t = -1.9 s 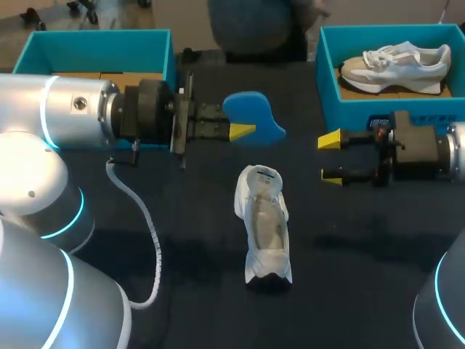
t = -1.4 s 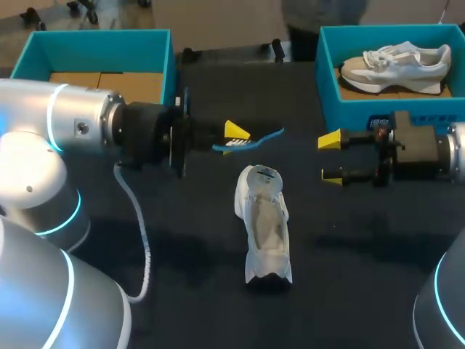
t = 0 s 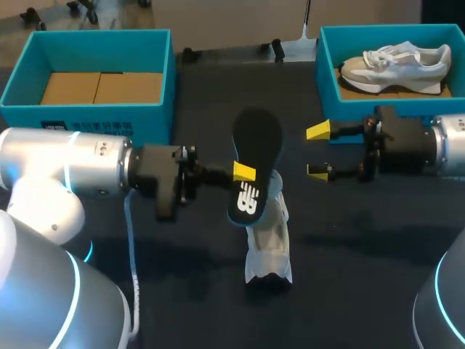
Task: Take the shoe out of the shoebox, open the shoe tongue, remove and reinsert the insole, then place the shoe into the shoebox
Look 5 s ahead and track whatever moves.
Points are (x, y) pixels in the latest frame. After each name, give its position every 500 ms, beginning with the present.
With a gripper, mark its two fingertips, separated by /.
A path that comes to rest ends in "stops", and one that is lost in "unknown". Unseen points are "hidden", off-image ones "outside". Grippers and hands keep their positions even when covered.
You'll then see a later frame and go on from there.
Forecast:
black and blue insole: (255, 164) (270, 166) (279, 165) (281, 159) (285, 161) (285, 166) (285, 171) (285, 176) (283, 177) (281, 178) (279, 179)
robot's left gripper: (254, 177)/(254, 178) (272, 178)/(272, 179) (284, 176)/(284, 177) (286, 177)/(285, 178) (277, 165)/(273, 187) (253, 158)/(245, 187) (251, 141)/(229, 169) (254, 143)/(227, 170) (263, 131)/(224, 153) (272, 134)/(227, 152) (289, 128)/(242, 144)
robot's right gripper: (307, 138)/(308, 169) (288, 144)/(288, 160) (281, 147)/(281, 157) (280, 150)/(280, 152) (283, 151)/(283, 153) (286, 156)/(286, 157) (286, 163)/(286, 165) (284, 166)/(284, 168) (282, 167)/(282, 169) (278, 169)/(279, 170) (277, 170)/(278, 172)

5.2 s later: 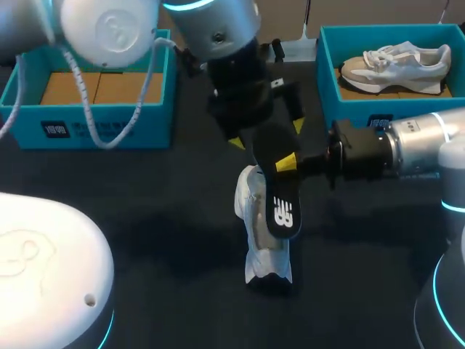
black and blue insole: (278, 179) (278, 177) (280, 178) (285, 176) (288, 175) (288, 173) (285, 173) (279, 175) (269, 177) (263, 178) (261, 178)
robot's left gripper: (294, 130)/(246, 144) (307, 125)/(258, 137) (316, 116)/(267, 129) (294, 111)/(250, 131) (272, 112)/(237, 138) (249, 111)/(227, 143) (241, 125)/(229, 160) (236, 136)/(234, 171) (246, 136)/(246, 166) (257, 143)/(257, 154) (271, 146)/(271, 154)
robot's right gripper: (277, 170)/(277, 171) (276, 168)/(276, 169) (279, 168)/(279, 169) (284, 163)/(284, 164) (286, 166)/(286, 167) (286, 163)/(286, 165) (283, 163)/(283, 164) (279, 163)/(279, 164) (265, 165)/(266, 167) (260, 167)/(260, 169) (258, 167)/(258, 169)

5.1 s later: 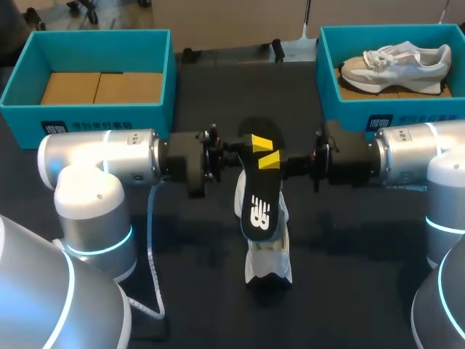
black and blue insole: (261, 178) (262, 175) (259, 180) (257, 183) (256, 184) (254, 185) (253, 186) (253, 186) (251, 186) (244, 185) (237, 184)
robot's left gripper: (272, 147)/(272, 154) (273, 151)/(273, 154) (271, 156)/(271, 158) (265, 161)/(265, 163) (263, 162)/(263, 164) (263, 162)/(263, 164) (263, 162)/(263, 164) (263, 162)/(263, 164) (263, 162)/(263, 164) (264, 162)/(264, 164) (256, 166)/(257, 169)
robot's right gripper: (259, 167)/(259, 168) (260, 165)/(260, 166) (267, 165)/(269, 176) (294, 160)/(302, 181) (299, 160)/(308, 181) (301, 163)/(310, 178) (318, 173)/(324, 166) (325, 184)/(323, 158) (330, 192)/(329, 154) (336, 206)/(334, 166) (338, 208)/(337, 170)

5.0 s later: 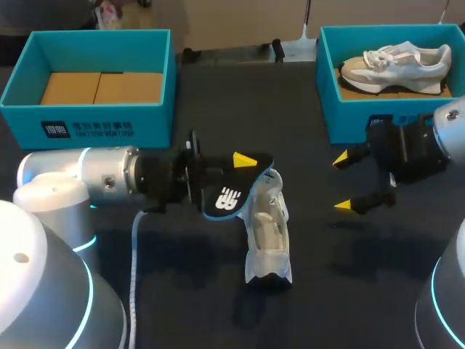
black and blue insole: (237, 184) (234, 192) (234, 207) (238, 235) (241, 252) (243, 252) (254, 248) (260, 249) (265, 252) stops
robot's left gripper: (256, 166)/(257, 169) (250, 175)/(250, 178) (255, 193)/(255, 196) (258, 221)/(259, 224) (262, 238)/(262, 241) (263, 239)/(263, 242) (273, 238)/(273, 241) (282, 239)/(282, 242) stops
robot's right gripper: (338, 208)/(337, 170) (335, 210)/(333, 172) (335, 216)/(332, 178) (331, 224)/(327, 186) (331, 230)/(329, 194) (329, 230)/(326, 194) (330, 236)/(328, 199) (327, 236)/(325, 200) (324, 239)/(320, 202) (314, 247)/(308, 209) (307, 248)/(301, 210)

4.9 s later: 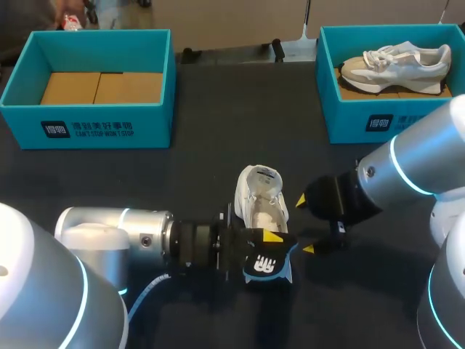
black and blue insole: (269, 252) (269, 249) (267, 241) (268, 238) (268, 240) (269, 236) (267, 229) (267, 228) (267, 231) (268, 225) (270, 222)
robot's left gripper: (283, 243)/(282, 245) (281, 241)/(281, 243) (278, 236)/(278, 239) (276, 231)/(275, 234) (276, 221)/(275, 238) (270, 233)/(269, 243) (267, 239)/(267, 242) (271, 231)/(271, 236) (267, 231)/(265, 245) (266, 241)/(266, 243) (268, 233)/(267, 239)

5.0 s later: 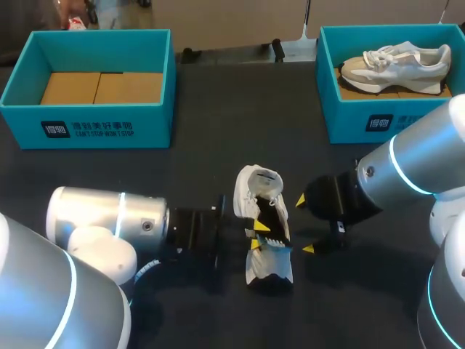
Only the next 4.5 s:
robot's left gripper: (268, 233)/(267, 239) (268, 240)/(268, 243) (268, 234)/(267, 235) (273, 228)/(272, 239) (269, 240)/(269, 243) (268, 231)/(268, 233) (275, 227)/(272, 244) (270, 242)/(270, 244) (274, 229)/(271, 247) (268, 206)/(261, 243)

